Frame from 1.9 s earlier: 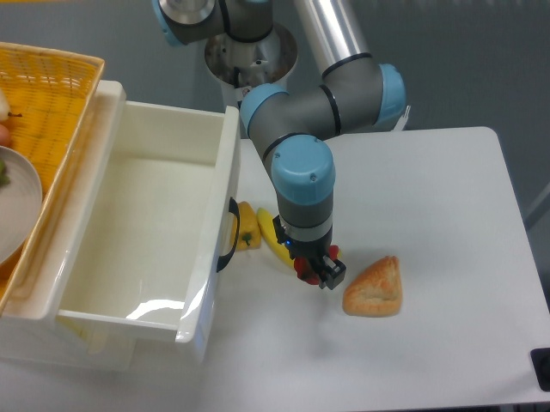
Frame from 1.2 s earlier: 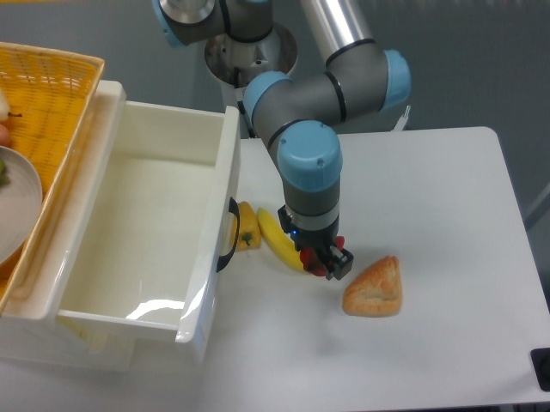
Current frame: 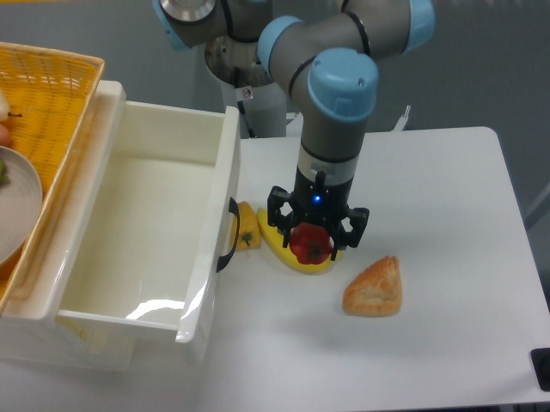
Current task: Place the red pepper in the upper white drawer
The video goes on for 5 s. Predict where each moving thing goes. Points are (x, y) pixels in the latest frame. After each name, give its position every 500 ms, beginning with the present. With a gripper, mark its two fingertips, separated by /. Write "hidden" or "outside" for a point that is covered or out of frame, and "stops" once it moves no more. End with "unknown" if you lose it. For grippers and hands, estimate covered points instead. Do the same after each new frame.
red bell pepper: (311, 243) (295, 221) (259, 207) (232, 201) (206, 197) (190, 201) (180, 205) (169, 200) (162, 196) (160, 204) (159, 209)
gripper: (322, 261)/(291, 254) (311, 240)/(278, 235) (273, 225)/(240, 218) (239, 219)/(206, 210) (216, 219)/(185, 206) (193, 224)/(167, 206) (178, 232)/(162, 210) (158, 225)/(144, 202) (148, 220)/(135, 197) (145, 232)/(135, 208) (142, 238)/(132, 214)

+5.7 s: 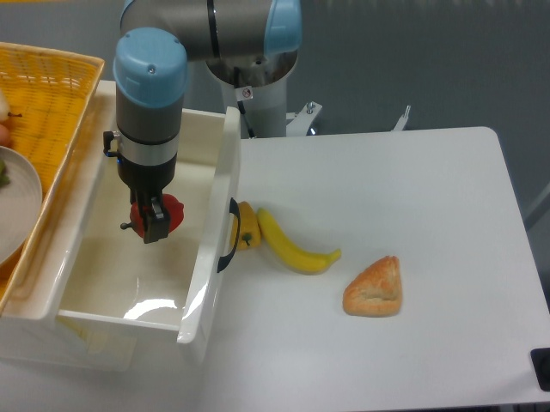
red bell pepper: (157, 215) (157, 218) (156, 218) (156, 219) (156, 221) (157, 221) (157, 222) (156, 223) (155, 223) (160, 237) (170, 253)
gripper: (142, 244)/(132, 218) (142, 247)/(130, 219) (143, 250)/(130, 218) (144, 251)/(130, 218) (144, 252)/(130, 218) (144, 254)/(131, 219) stops

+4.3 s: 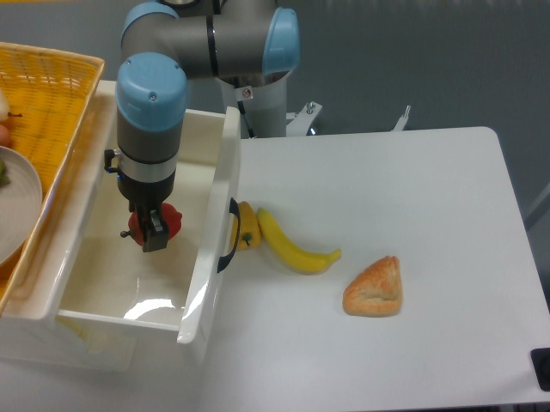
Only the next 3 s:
red bell pepper: (155, 223) (168, 253) stops
gripper: (143, 257)/(128, 220) (144, 257)/(128, 215) (148, 256)/(131, 214) (163, 245)/(141, 202) (177, 236)/(150, 193) (217, 227)/(182, 188) (276, 211)/(230, 180)

